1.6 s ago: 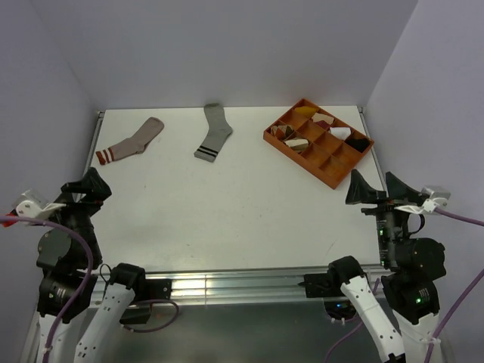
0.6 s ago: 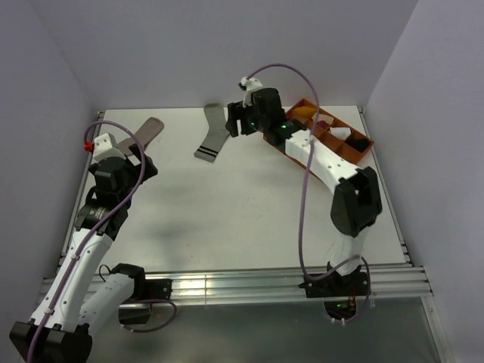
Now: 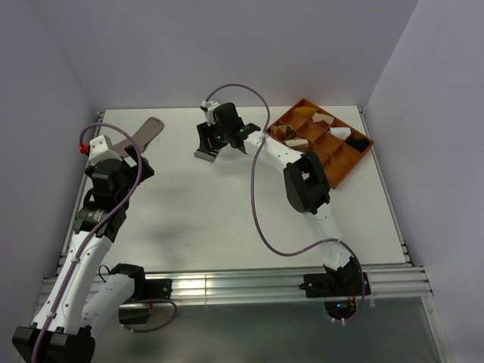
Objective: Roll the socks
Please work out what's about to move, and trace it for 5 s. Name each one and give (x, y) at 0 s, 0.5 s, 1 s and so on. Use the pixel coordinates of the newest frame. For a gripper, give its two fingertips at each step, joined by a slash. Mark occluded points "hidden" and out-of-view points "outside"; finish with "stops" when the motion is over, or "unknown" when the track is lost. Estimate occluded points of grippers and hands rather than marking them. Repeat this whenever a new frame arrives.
grey sock with black stripes: (216, 134) (216, 142) (217, 151) (217, 170) (217, 182) (217, 184) (228, 185) (238, 186) stops
robot's left gripper: (120, 173)/(145, 159) (120, 173)/(146, 160) (120, 173)/(146, 161) (123, 173)/(148, 160) (125, 173)/(150, 161) (127, 173)/(152, 161) (127, 173)/(152, 162) (127, 173)/(152, 162) (108, 179)/(133, 163) stops
robot's right gripper: (201, 148)/(212, 143) (199, 158)/(210, 154) (203, 170)/(212, 167) (200, 208)/(212, 205) (198, 174)/(208, 170) (216, 172)/(223, 169) (233, 181)/(240, 178) (229, 173)/(239, 169) (200, 210)/(208, 203) (204, 216)/(211, 210) (205, 217)/(209, 212)

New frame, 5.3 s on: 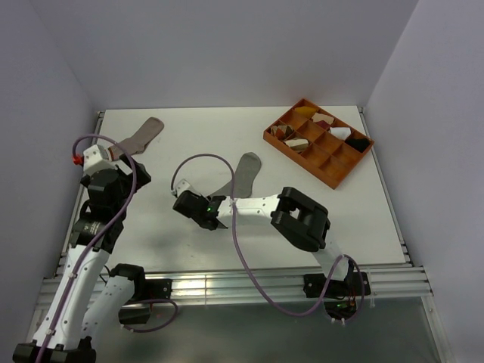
robot's left gripper: (117, 180)/(142, 165) (153, 192)/(173, 180) (173, 201)/(191, 189) (187, 204)/(200, 193) (197, 207)/(205, 200) (203, 202)/(210, 196) (202, 205)/(210, 197) (205, 202)/(209, 198) (208, 198)/(208, 198) (210, 196)/(210, 196) (214, 194)/(214, 194)
robot's right gripper: (207, 214)/(207, 214) (207, 211)/(207, 211) (212, 209)/(212, 209) (214, 207)/(214, 207) (214, 207)/(214, 207) (214, 207)/(214, 207) (214, 207)/(214, 207) (215, 207)/(215, 207) (215, 206)/(215, 206) stops

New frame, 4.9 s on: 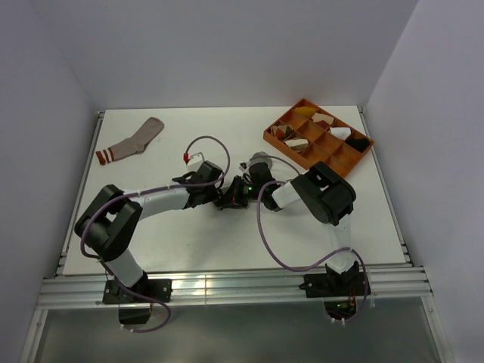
robot's left gripper: (212, 195)/(212, 195) (214, 194)/(214, 194) (213, 194)/(213, 194) (211, 194)/(211, 194) (211, 192)/(211, 192) (213, 193)/(213, 193) (213, 194)/(213, 194) (210, 198)/(210, 198) (207, 199)/(207, 199) (202, 202)/(202, 202) (201, 206)/(201, 206)
robot's right gripper: (218, 204)/(218, 204) (219, 203)/(219, 203) (225, 197)/(229, 198) (234, 193)/(238, 193) (234, 192)/(238, 192) (232, 190)/(236, 191) (235, 193)/(243, 193) (221, 209)/(233, 204) (214, 213)/(226, 206) (231, 187)/(244, 185) (229, 180)/(241, 179)

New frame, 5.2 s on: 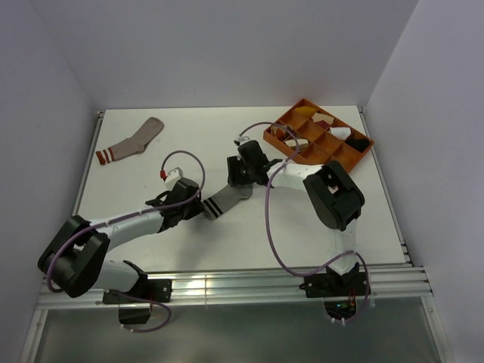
robot's left gripper: (197, 208)/(203, 205) (156, 190)/(172, 177) (126, 182)/(145, 168) (124, 184)/(144, 170) (123, 184)/(143, 170) (123, 184)/(143, 170) (123, 184)/(143, 170) (123, 184)/(143, 170) (128, 184)/(148, 171) (143, 188)/(161, 176) (170, 199)/(186, 188)
robot's right gripper: (229, 181)/(241, 179) (204, 191)/(216, 183) (203, 220)/(212, 210) (200, 217)/(208, 208) (203, 218)/(209, 209) (206, 219)/(212, 210) (207, 220)/(211, 212) (210, 218)/(210, 218) (213, 216)/(213, 216) (215, 213)/(215, 213) (220, 210)/(220, 210)

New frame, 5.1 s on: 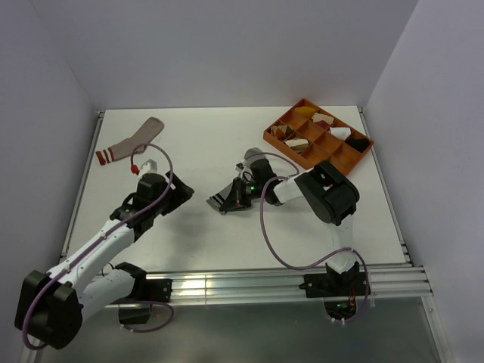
robot's left gripper: (177, 201)/(192, 190) (194, 208)/(202, 201) (206, 203)/(208, 202) (210, 201)/(212, 199) (212, 201)/(214, 199) (212, 200)/(215, 197) (212, 201)/(215, 198) (215, 199)/(217, 197) (220, 197)/(220, 197) stops
robot's right gripper: (221, 209)/(221, 209) (223, 208)/(223, 208) (223, 208)/(223, 208) (223, 208)/(223, 208) (223, 208)/(223, 208) (223, 208)/(223, 208) (223, 208)/(223, 208) (223, 208)/(223, 208) (225, 207)/(225, 207) (227, 193)/(232, 193) (222, 209)/(229, 206)

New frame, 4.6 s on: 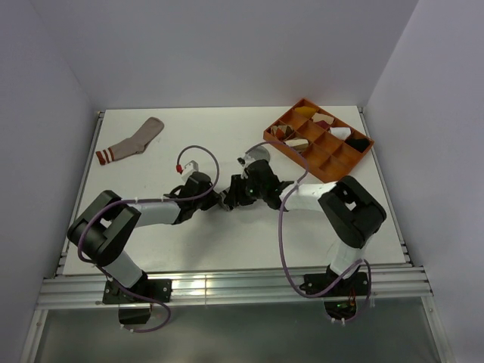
grey sock with black stripes: (248, 180) (249, 180) (250, 181) (251, 178) (252, 177) (252, 176) (253, 176) (253, 176) stops
robot's right gripper: (224, 201)/(231, 200) (222, 209)/(228, 206) (226, 208)/(226, 208) (231, 204)/(231, 204) (231, 202)/(231, 202) (233, 204)/(233, 204) (233, 204)/(233, 204) (232, 204)/(232, 204) (233, 202)/(233, 202) (232, 190)/(238, 191) (231, 200)/(238, 198)

